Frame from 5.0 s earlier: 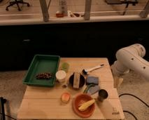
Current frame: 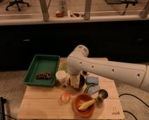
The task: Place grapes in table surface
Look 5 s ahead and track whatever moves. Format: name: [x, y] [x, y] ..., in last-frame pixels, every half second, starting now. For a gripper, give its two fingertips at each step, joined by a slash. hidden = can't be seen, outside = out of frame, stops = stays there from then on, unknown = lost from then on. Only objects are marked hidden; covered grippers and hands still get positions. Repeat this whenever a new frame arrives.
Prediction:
robot's right gripper: [73, 84]/[70, 68] [69, 83]/[67, 67] [65, 82]/[63, 66] [61, 81]/[60, 66] [59, 81]/[58, 66] [57, 81]/[57, 65] [55, 80]/[56, 65] [54, 79]/[55, 65] [53, 78]/[55, 64] [52, 77]/[54, 63] [51, 77]/[54, 64]

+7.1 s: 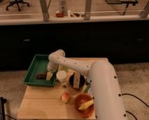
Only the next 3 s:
dark purple grape bunch: [44, 76] [44, 76] [44, 76] [44, 75] [44, 75] [42, 74] [35, 72]
robot's right gripper: [47, 80]/[49, 68] [46, 80]/[48, 70] [47, 77]/[47, 74] [47, 76]/[47, 75] [47, 76]/[47, 75] [45, 75]/[45, 75] [36, 73]/[36, 72]

